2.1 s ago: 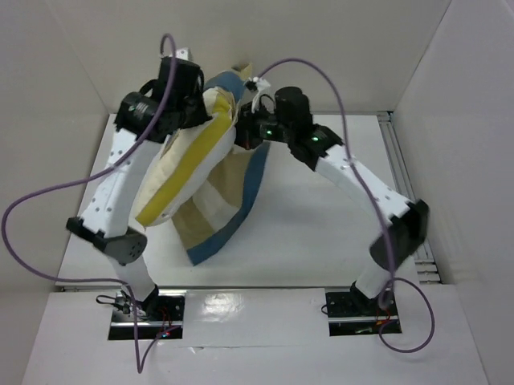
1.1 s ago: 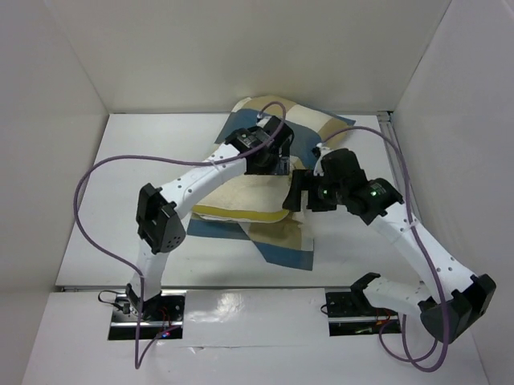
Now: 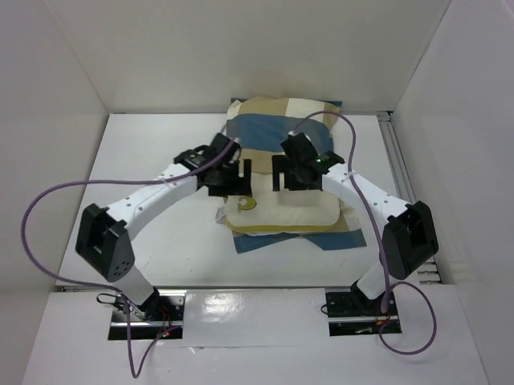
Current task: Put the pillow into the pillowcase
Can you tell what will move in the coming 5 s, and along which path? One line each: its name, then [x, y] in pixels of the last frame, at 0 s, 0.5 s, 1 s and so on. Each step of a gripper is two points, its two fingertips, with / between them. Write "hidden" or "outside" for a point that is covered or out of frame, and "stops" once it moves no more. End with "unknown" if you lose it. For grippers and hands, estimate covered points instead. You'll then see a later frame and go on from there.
cream pillow with yellow band: [282, 171] [283, 170] [288, 167] [288, 167] [289, 167] [282, 164] [254, 158] [230, 170] [221, 175] [221, 172] [196, 172]
blue, tan and cream checked pillowcase: [287, 172] [286, 173] [288, 173] [288, 173] [288, 173] [280, 173] [251, 176] [224, 182] [214, 184] [217, 184] [195, 188]
robot's left gripper: [228, 195]/[251, 195] [187, 224]/[209, 216] [213, 218]/[234, 214] [222, 213]/[244, 212] [234, 209]/[249, 209] [246, 194]/[246, 194] [240, 227]/[240, 227] [243, 223]/[243, 223] [230, 201]/[245, 205] [228, 195]/[248, 195] [233, 195]/[258, 197]
robot's right gripper: [276, 188]/[301, 187] [234, 206]/[247, 202] [262, 172]/[262, 172] [264, 173]/[264, 173] [267, 172]/[267, 172] [264, 146]/[264, 146] [241, 177]/[241, 177] [227, 177]/[227, 177] [219, 193]/[236, 187] [300, 171]/[316, 175] [265, 190]/[274, 190]

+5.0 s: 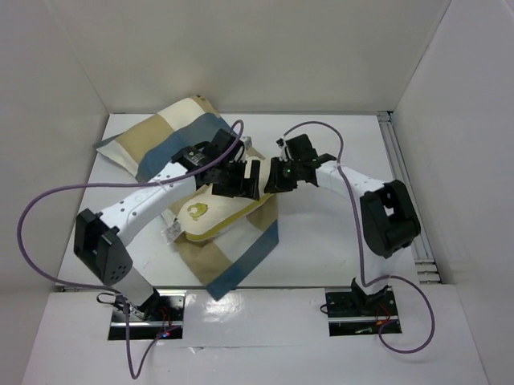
cream pillow with yellow band: [196, 172] [195, 172] [189, 170] [182, 170] [180, 170] [181, 169] [222, 167] [241, 165] [245, 166] [247, 165] [252, 157]
blue, tan and cream checked pillowcase: [195, 188] [193, 188] [189, 188] [185, 188] [183, 188] [187, 185] [228, 175] [249, 176] [253, 178] [253, 178] [257, 177]
robot's left gripper: [234, 195]/[258, 197] [243, 178]/[268, 182] [232, 170]/[232, 170] [219, 158]/[219, 158] [219, 158]/[219, 158] [216, 157]/[216, 157] [249, 162]/[249, 162] [262, 160]/[280, 156] [179, 179]/[198, 170] [175, 221]/[194, 210] [204, 216]/[224, 210]
robot's right gripper: [266, 190]/[272, 190] [301, 193]/[319, 199] [277, 195]/[296, 199] [243, 188]/[261, 188] [246, 180]/[263, 178] [247, 176]/[247, 176] [280, 184]/[280, 184] [309, 197]/[327, 200] [236, 188]/[263, 178] [228, 207]/[228, 207] [249, 172]/[249, 172]

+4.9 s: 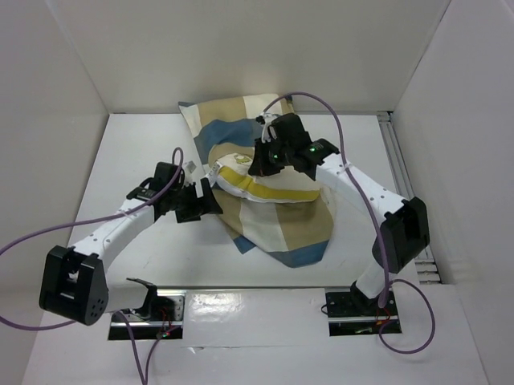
cream pillow with yellow band: [252, 157] [252, 158] [227, 163] [198, 178] [170, 194] [170, 194] [169, 193] [172, 178] [169, 170] [166, 170] [176, 177]
blue, tan and cream checked pillowcase: [257, 176] [257, 177] [220, 175] [194, 186] [175, 199] [175, 199] [175, 198] [179, 192] [178, 188] [176, 188] [183, 191]
robot's left gripper: [201, 218]/[222, 211] [221, 207]/[223, 207] [224, 174]/[224, 174] [230, 220]/[230, 220] [229, 209]/[239, 211] [225, 186]/[252, 189] [225, 199]/[225, 199] [202, 152]/[202, 152] [204, 153]/[204, 153] [198, 148]/[198, 148] [197, 161]/[197, 161]
robot's right gripper: [250, 172]/[250, 172] [250, 173]/[250, 173] [237, 141]/[237, 141] [228, 160]/[228, 160] [229, 211]/[245, 204] [295, 187]/[308, 191] [292, 187]/[309, 192] [250, 182]/[264, 184] [209, 178]/[220, 180] [206, 172]/[206, 172] [235, 173]/[235, 173]

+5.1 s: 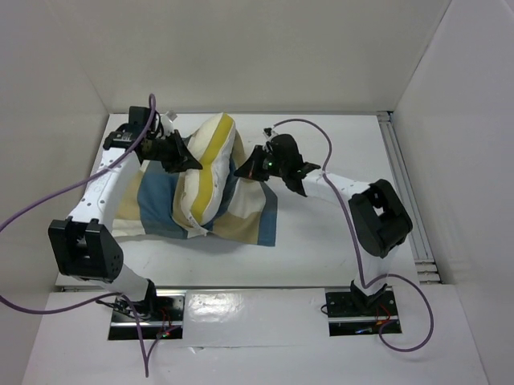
cream pillow with yellow band: [180, 180] [196, 179] [214, 181] [239, 188] [239, 187] [239, 189] [237, 191] [236, 191] [235, 191] [236, 190] [242, 188]
blue, tan and cream checked pillowcase: [186, 192] [203, 191] [220, 190] [243, 192] [244, 192] [246, 193] [244, 197] [242, 197] [241, 196] [242, 195] [245, 193]
robot's left gripper: [199, 167]/[199, 167] [199, 169]/[199, 169] [219, 175]/[219, 175] [264, 191]/[264, 191] [260, 189]/[260, 189] [279, 199]/[279, 199] [280, 203]/[280, 203] [280, 204]/[280, 204] [279, 203]/[279, 203] [268, 206]/[268, 206] [265, 183]/[286, 185]
robot's right gripper: [236, 172]/[236, 172] [275, 183]/[275, 183] [296, 181]/[296, 181] [305, 188]/[305, 188] [328, 191]/[328, 191] [321, 198]/[321, 198] [302, 193]/[312, 197] [298, 201]/[308, 203] [300, 199]/[301, 200] [317, 191]/[317, 191] [316, 181]/[316, 181]

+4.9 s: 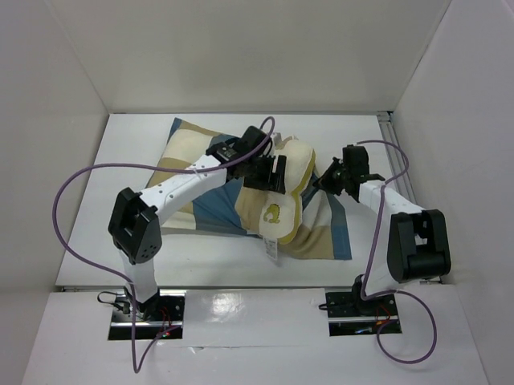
cream pillow with yellow band: [242, 188] [243, 188] [245, 189] [242, 203] [248, 219] [257, 227] [258, 227] [253, 229] [243, 239] [239, 241] [235, 194]
blue, tan and cream checked pillowcase: [245, 193] [246, 193] [247, 194] [246, 208] [247, 224] [250, 234] [250, 235] [247, 238] [244, 244] [243, 246] [244, 204]
robot's left gripper: [264, 188]/[284, 191] [284, 157]/[307, 156] [298, 170]/[299, 170] [283, 190]/[283, 190] [285, 202]/[285, 202] [290, 203]/[290, 203] [292, 197]/[292, 197] [282, 179]/[282, 179] [243, 200]/[263, 204] [243, 219]/[243, 219] [260, 170]/[260, 170]
robot's right gripper: [316, 184]/[316, 184] [315, 180]/[315, 180] [313, 184]/[313, 184] [316, 187]/[316, 187] [315, 167]/[315, 167] [311, 151]/[311, 151] [317, 149]/[317, 149] [302, 178]/[302, 178] [301, 187]/[301, 187] [301, 190]/[301, 190] [303, 193]/[303, 193]

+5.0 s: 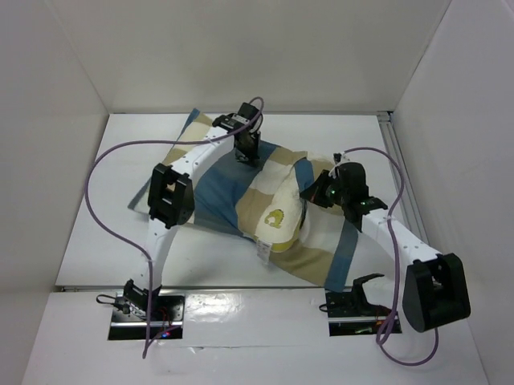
cream pillow with yellow band: [234, 191] [235, 180] [233, 180] [223, 166] [214, 159] [214, 159] [213, 158] [213, 157] [211, 155] [212, 155] [214, 164]
blue, tan and cream checked pillowcase: [244, 201] [248, 186] [248, 185] [238, 171] [227, 164] [227, 164] [228, 164] [230, 166] [227, 163] [227, 163] [233, 178]
robot's left gripper: [255, 166]/[255, 166] [258, 185]/[282, 195] [268, 209]/[291, 224] [272, 191]/[272, 191] [263, 178]/[263, 178] [263, 178]/[263, 178] [263, 177]/[263, 177] [259, 166]/[259, 166] [260, 166]/[260, 166] [269, 172]/[269, 172] [257, 166]/[274, 166]
robot's right gripper: [302, 193]/[302, 193] [292, 169]/[305, 175] [310, 188]/[326, 198] [306, 197]/[316, 204] [290, 176]/[299, 182] [285, 168]/[292, 173] [282, 166]/[282, 166] [287, 170]/[287, 170] [269, 178]/[269, 178] [268, 175]/[268, 175] [273, 181]/[273, 181]

